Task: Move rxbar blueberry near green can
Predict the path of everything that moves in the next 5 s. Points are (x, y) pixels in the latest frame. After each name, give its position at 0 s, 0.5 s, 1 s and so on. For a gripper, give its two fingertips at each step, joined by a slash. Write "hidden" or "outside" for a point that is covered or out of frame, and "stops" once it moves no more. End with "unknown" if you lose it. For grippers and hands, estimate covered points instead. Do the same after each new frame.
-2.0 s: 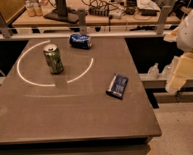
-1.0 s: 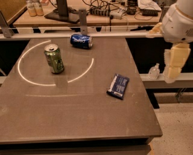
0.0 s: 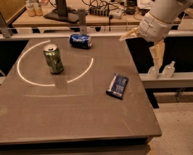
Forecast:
dark blue snack bar: (117, 86) (117, 86) (117, 86) (117, 86) (117, 86) (117, 86) (117, 86) (114, 85) (107, 81) stops
white gripper with yellow fingers: (120, 40)/(157, 70) (117, 39)/(155, 69) (114, 41)/(153, 71) (108, 49)/(150, 76) (103, 58)/(146, 82) (100, 68)/(140, 88) (101, 81)/(126, 94) (107, 87)/(120, 91) (108, 80)/(111, 81) (101, 64)/(104, 65) (98, 60)/(101, 61)

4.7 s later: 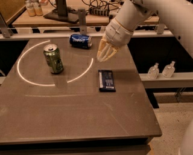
dark blue snack bar: (106, 81) (106, 81) (106, 81) (106, 81) (106, 81) (106, 81) (106, 81) (107, 81) (104, 79) (97, 70) (88, 53)
white gripper with yellow fingers: (98, 60)/(101, 61) (99, 60)/(101, 62) (98, 63)/(107, 68) (94, 65)/(118, 74) (85, 64)/(132, 76) (87, 72)/(130, 80) (90, 81)/(128, 84) (97, 85)/(122, 86) (95, 82)/(114, 84) (89, 72)/(104, 77) (79, 52)/(93, 60)

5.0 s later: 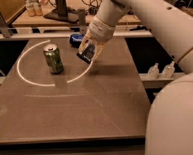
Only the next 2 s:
dark blue snack bar: (88, 53) (83, 52) (78, 53) (73, 59) (72, 71)
white gripper with yellow fingers: (79, 52)/(93, 60) (76, 51)/(88, 59) (70, 51)/(83, 61) (62, 48)/(82, 64) (55, 37)/(92, 68)

